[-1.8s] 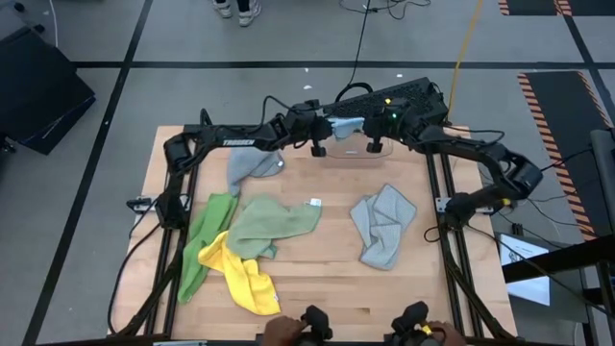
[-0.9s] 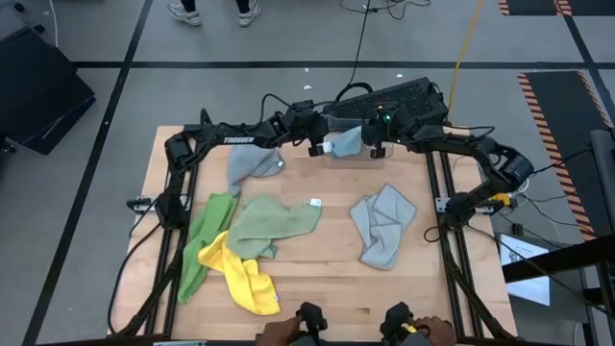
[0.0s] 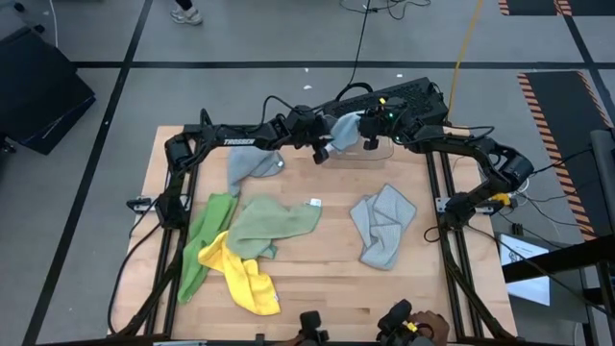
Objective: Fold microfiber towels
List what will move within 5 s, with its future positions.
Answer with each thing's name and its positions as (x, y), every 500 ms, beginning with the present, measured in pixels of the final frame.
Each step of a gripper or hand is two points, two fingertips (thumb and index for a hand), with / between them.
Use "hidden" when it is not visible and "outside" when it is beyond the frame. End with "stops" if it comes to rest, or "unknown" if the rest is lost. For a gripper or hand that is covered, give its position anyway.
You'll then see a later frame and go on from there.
light blue towel: (344, 132) (342, 134) (341, 131) (342, 130) (344, 129) (343, 134) (342, 140) (342, 153) (342, 175) (346, 177) (350, 179)
clear plastic container: (357, 137) (357, 137) (357, 137) (357, 137) (357, 137) (357, 138) (357, 139) (355, 145) (355, 161) (357, 162) (360, 168)
hand on the right: (415, 327)/(409, 316) (410, 330)/(406, 320) (411, 333)/(406, 323) (412, 333)/(407, 324) (413, 334)/(408, 325) (417, 337)/(414, 329) (423, 341)/(420, 333) outside outside outside outside
robot's left gripper: (331, 134)/(333, 140) (333, 130)/(336, 136) (332, 128)/(338, 137) (336, 131)/(341, 140) (333, 132)/(337, 138) (332, 128)/(332, 128) (327, 129)/(327, 129) (327, 149)/(327, 149) (325, 170)/(325, 171) (326, 171)/(326, 171) (325, 163)/(325, 165)
robot's right gripper: (357, 115)/(357, 115) (352, 118)/(352, 117) (352, 116)/(352, 115) (352, 116)/(352, 115) (352, 117)/(352, 116) (355, 121)/(355, 120) (359, 127)/(359, 126) (359, 148)/(359, 147) (359, 169)/(359, 168) (360, 178)/(360, 177) (363, 174)/(363, 173)

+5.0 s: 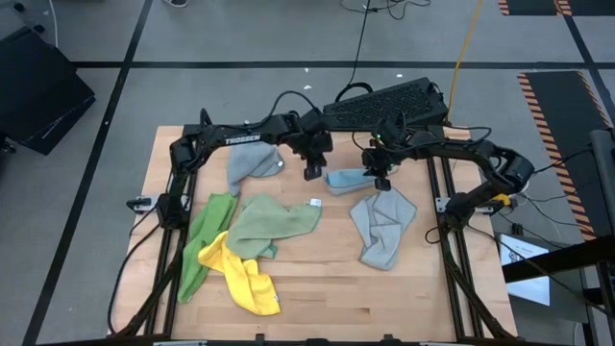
light blue towel: (350, 179) (348, 174) (348, 174) (348, 173) (361, 173) (364, 173) (364, 174) (363, 173) stops
robot's left gripper: (325, 163)/(325, 165) (330, 162)/(330, 164) (322, 147)/(323, 149) (315, 155)/(316, 157) (321, 175)/(322, 177) (323, 180)/(323, 182) (323, 180)/(323, 182) (323, 181)/(323, 184) (323, 181)/(323, 184) (324, 196)/(325, 198) (326, 198)/(327, 201)
robot's right gripper: (363, 174)/(363, 173) (357, 165)/(358, 159) (350, 163)/(351, 154) (355, 163)/(355, 163) (359, 160)/(359, 160) (360, 163)/(360, 163) (363, 171)/(364, 170) (359, 178)/(359, 178) (353, 176)/(353, 176) (371, 160)/(371, 160) (403, 148)/(403, 148)

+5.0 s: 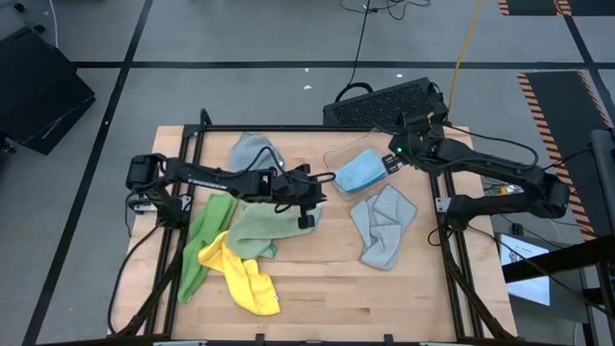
light blue towel: (360, 170) (348, 172) (341, 167) (340, 165) (339, 164) (340, 164) (347, 161) stops
clear plastic container: (363, 164) (355, 164) (347, 160) (346, 158) (345, 158) (346, 158) (355, 155) stops
robot's left gripper: (326, 198)/(327, 201) (331, 201)/(332, 204) (331, 194)/(332, 196) (328, 187)/(329, 189) (302, 177)/(303, 179) (305, 165)/(306, 167) (312, 150)/(314, 151) (316, 202)/(317, 204) (309, 241)/(311, 244) (305, 255)/(307, 257) (303, 248)/(304, 250)
robot's right gripper: (403, 148)/(403, 148) (398, 156)/(398, 156) (388, 167)/(388, 167) (385, 179)/(385, 179) (368, 194)/(368, 194) (361, 204)/(361, 204) (359, 214)/(359, 214) (361, 192)/(361, 192) (357, 189)/(357, 189) (378, 162)/(378, 162) (380, 164)/(380, 164)

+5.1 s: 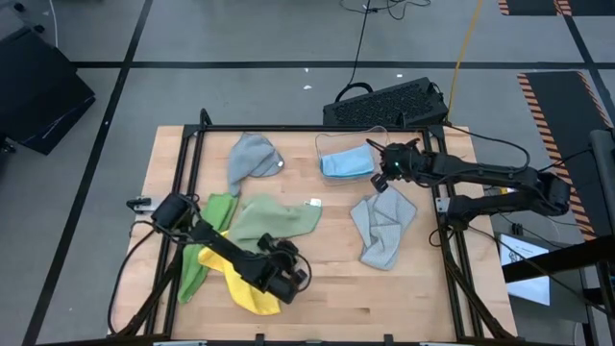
robot's left gripper: (294, 247)/(296, 248) (291, 227)/(293, 229) (263, 194)/(264, 196) (255, 200)/(256, 202) (259, 174)/(260, 176) (265, 163)/(266, 165) (267, 171)/(269, 172) (268, 177)/(269, 178) (266, 173)/(267, 175) (252, 188)/(253, 189) (259, 198)/(264, 208)
robot's right gripper: (380, 164)/(380, 164) (383, 156)/(383, 156) (384, 155)/(384, 155) (382, 160)/(382, 160) (376, 164)/(376, 164) (381, 167)/(381, 167) (389, 165)/(389, 165) (386, 165)/(386, 165) (404, 160)/(404, 160) (394, 171)/(394, 171) (389, 187)/(389, 187)

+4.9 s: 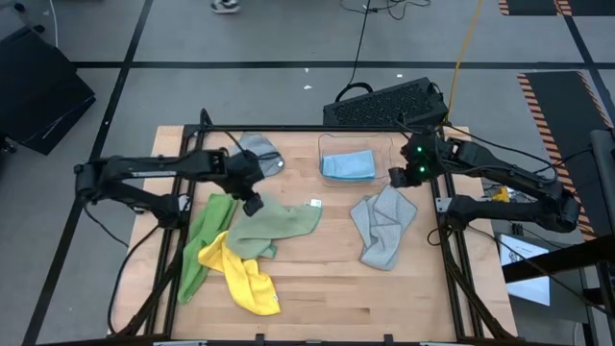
grey towel: (382, 225) (382, 225) (382, 225) (382, 225) (382, 225) (382, 226) (380, 228) (378, 231) (376, 234) (374, 238) (350, 242)
robot's left gripper: (257, 198)/(262, 206) (259, 204)/(260, 208) (266, 203)/(266, 203) (265, 204)/(265, 204) (250, 209)/(250, 209) (222, 205)/(225, 208) (225, 202)/(234, 211) (256, 197)/(262, 207) (256, 199)/(261, 211) (253, 200)/(260, 210) (276, 209)/(281, 217)
robot's right gripper: (389, 184)/(389, 184) (389, 188)/(389, 188) (365, 181)/(368, 183) (332, 201)/(337, 203) (349, 221)/(355, 224) (364, 221)/(371, 223) (369, 225)/(371, 226) (354, 225)/(354, 225) (374, 227)/(384, 224) (383, 241)/(388, 237) (349, 234)/(349, 234)

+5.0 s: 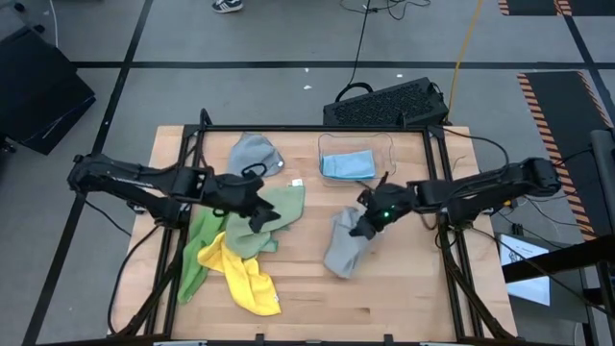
grey towel: (350, 242) (346, 230) (346, 232) (346, 233) (343, 237) (334, 246) (326, 250) (322, 253) (316, 256) stops
robot's left gripper: (276, 209)/(281, 217) (322, 208)/(326, 224) (336, 213)/(340, 228) (334, 207)/(339, 224) (338, 222)/(338, 223) (318, 258)/(318, 259) (298, 273)/(298, 273) (282, 277)/(282, 278) (270, 283)/(271, 284) (261, 286)/(261, 286) (260, 285)/(261, 286)
robot's right gripper: (349, 234)/(349, 234) (345, 225)/(345, 225) (346, 227)/(346, 227) (347, 231)/(347, 231) (346, 228)/(346, 228) (364, 239)/(366, 231) (342, 231)/(345, 219) (315, 226)/(318, 215) (296, 217)/(302, 209) (303, 226)/(309, 216) (296, 226)/(304, 219)

